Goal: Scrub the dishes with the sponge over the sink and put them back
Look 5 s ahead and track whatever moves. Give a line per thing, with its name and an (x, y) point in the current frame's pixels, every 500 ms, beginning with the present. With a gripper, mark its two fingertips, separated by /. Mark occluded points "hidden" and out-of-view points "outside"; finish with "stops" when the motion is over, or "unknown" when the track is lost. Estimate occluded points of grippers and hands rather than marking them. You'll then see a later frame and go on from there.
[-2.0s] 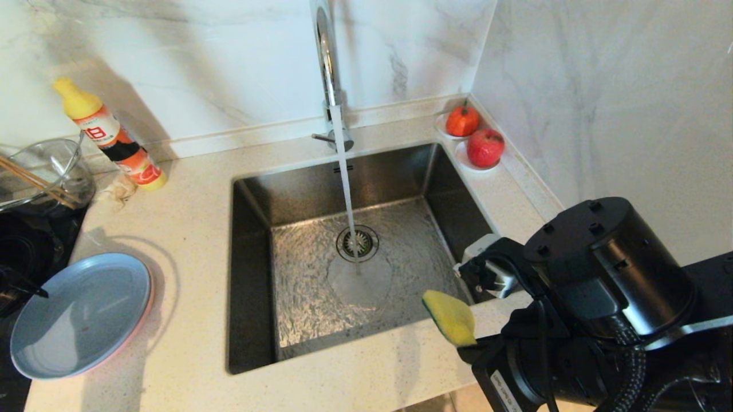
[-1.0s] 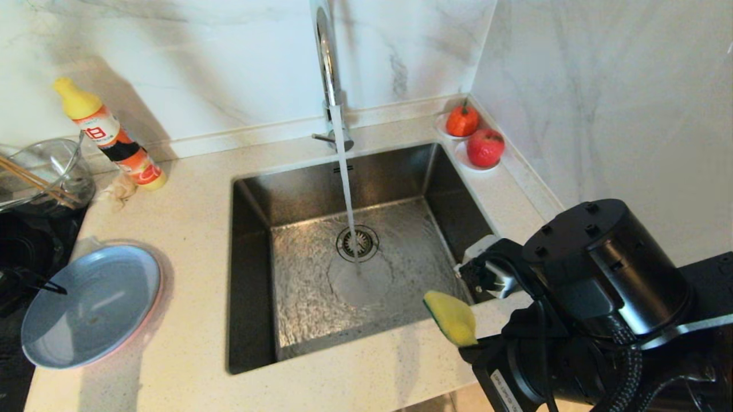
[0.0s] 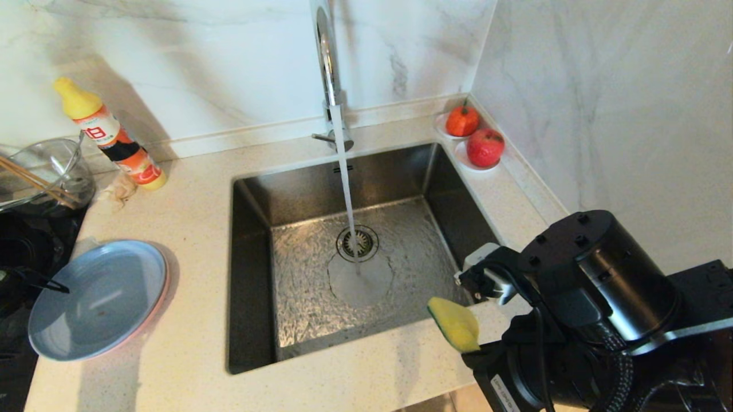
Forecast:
blue plate: (96, 300) (96, 300) (96, 300) (95, 293) (92, 268) (89, 263) (76, 248) (56, 248) (36, 262) (17, 275) (0, 288)
pink plate: (100, 302) (100, 302) (100, 302) (99, 296) (98, 272) (99, 268) (103, 262) stops
robot's left gripper: (15, 353)/(63, 289) (15, 350)/(63, 287) (17, 353)/(64, 290) (32, 333)/(51, 308) (40, 320)/(40, 319) (29, 306)/(29, 305) (8, 279)/(8, 278) outside outside outside outside

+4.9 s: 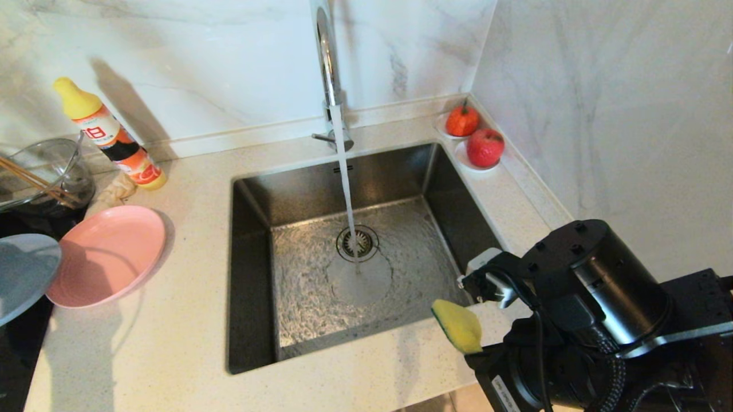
blue plate: (0, 287) (0, 290) (0, 294) (0, 300) (0, 305) (0, 311) stops

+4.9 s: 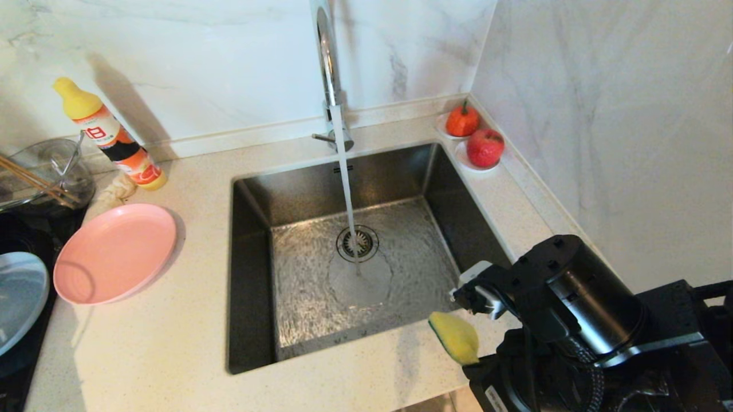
blue plate: (0, 315) (0, 314) (0, 295) (0, 272) (0, 249) (0, 234) (0, 240) (0, 273) (0, 281) (4, 267) (16, 215)

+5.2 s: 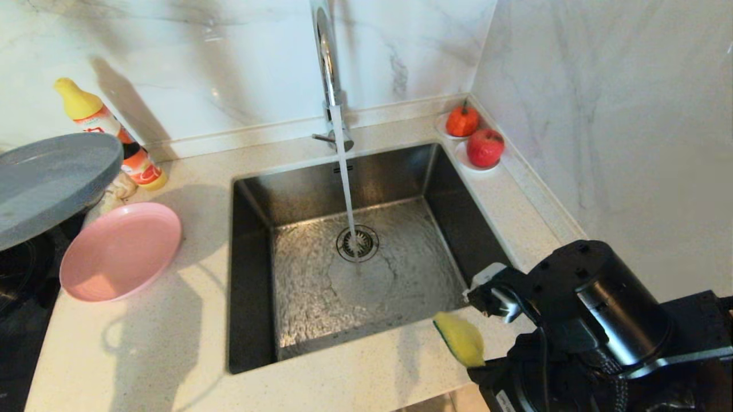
blue plate: (21, 195) (128, 176) (235, 153) (276, 155) (317, 156) (356, 159) (363, 179) (371, 200) (348, 214) (295, 198) (255, 167)
yellow and green sponge: (460, 341) (477, 314) (487, 304) (495, 301) (503, 298) (511, 295) (514, 297) (516, 298) (517, 296) (518, 301) (519, 307)
robot's left gripper: outside (58, 174)/(58, 174) (170, 153)/(170, 153) (241, 145)/(242, 145) (279, 149)/(280, 149) (306, 165)/(306, 165) (306, 195)/(307, 195) (320, 203)/(321, 203) (295, 213)/(296, 213) (226, 202)/(227, 202) (185, 153)/(186, 153)
robot's right gripper: (468, 372)/(469, 371) (482, 342)/(483, 341) (490, 331)/(492, 331) (495, 324)/(496, 323) (509, 323)/(510, 323) (515, 322)/(517, 322) (519, 328)/(520, 328) (520, 327)/(522, 326) (521, 322)/(523, 322) (523, 328)/(524, 327) (524, 335)/(526, 334)

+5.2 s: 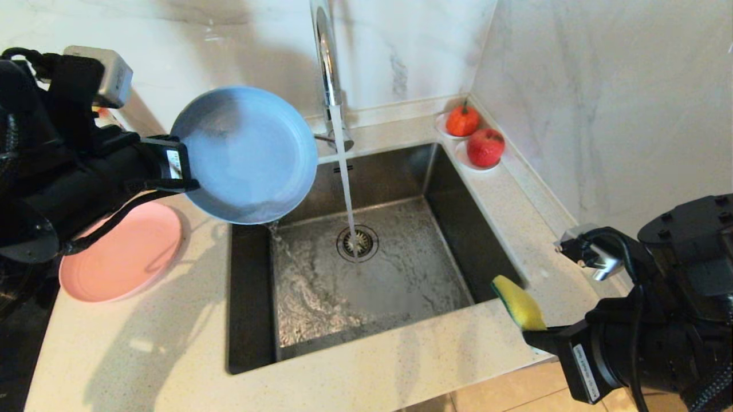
blue plate: (243, 154) (222, 122) (226, 163) (232, 208) (245, 251) (279, 282) (316, 241) (351, 220) (377, 218) (379, 221) (385, 225)
yellow and green sponge: (520, 308) (520, 308) (523, 292) (526, 276) (536, 255) (561, 226) (538, 203) (460, 222) (400, 245) (371, 257) (374, 247)
robot's left gripper: (173, 139)/(174, 140) (144, 100)/(145, 100) (135, 107)/(136, 107) (150, 171)/(151, 171) (159, 207)/(160, 207) (200, 226)/(201, 227) (242, 189)/(243, 189) (276, 174)/(277, 174) (304, 174)/(305, 174) (307, 177)/(307, 177) (315, 184)/(316, 184)
robot's right gripper: (525, 335)/(526, 334) (525, 334)/(526, 334) (526, 333)/(527, 333) (529, 318)/(530, 318) (535, 280)/(536, 279) (574, 251)/(575, 250) (550, 222)/(550, 222) (466, 239)/(467, 239) (400, 264)/(401, 264) (368, 275)/(369, 275) (371, 265)/(372, 265)

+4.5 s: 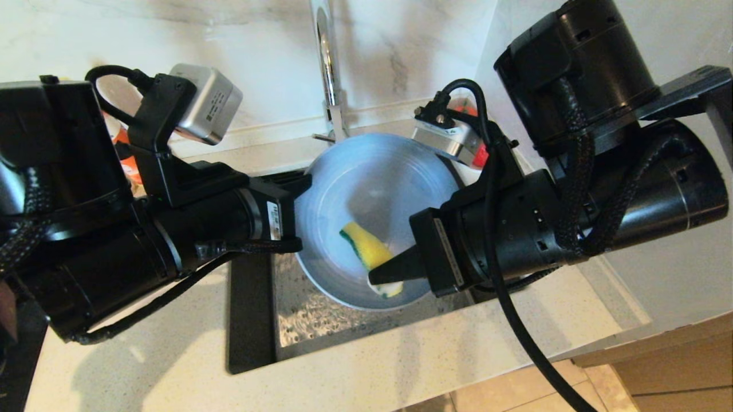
blue plate: (379, 221) (384, 225) (387, 233) (387, 236) (383, 212) (385, 209) (390, 242) (391, 248) (386, 205) (399, 248) (395, 244)
yellow and green sponge: (371, 257) (374, 248) (383, 235) (398, 218) (404, 225) (388, 247) (373, 246) (398, 226) (411, 255) (388, 239) (417, 223)
robot's left gripper: (306, 176)/(307, 177) (316, 184)/(317, 184) (318, 190)/(319, 190) (313, 192)/(314, 192) (304, 159)/(305, 160) (309, 159)/(310, 160) (320, 204)/(321, 205) (317, 202)/(318, 202) (309, 162)/(310, 162) (326, 201)/(327, 201) (322, 202)/(323, 202)
robot's right gripper: (368, 274)/(370, 274) (370, 267)/(372, 266) (382, 235)/(383, 235) (403, 213)/(404, 213) (417, 219)/(418, 219) (377, 246)/(379, 245) (366, 245)/(368, 245) (401, 219)/(402, 218) (408, 255)/(409, 255) (385, 237)/(386, 237) (421, 214)/(422, 214)

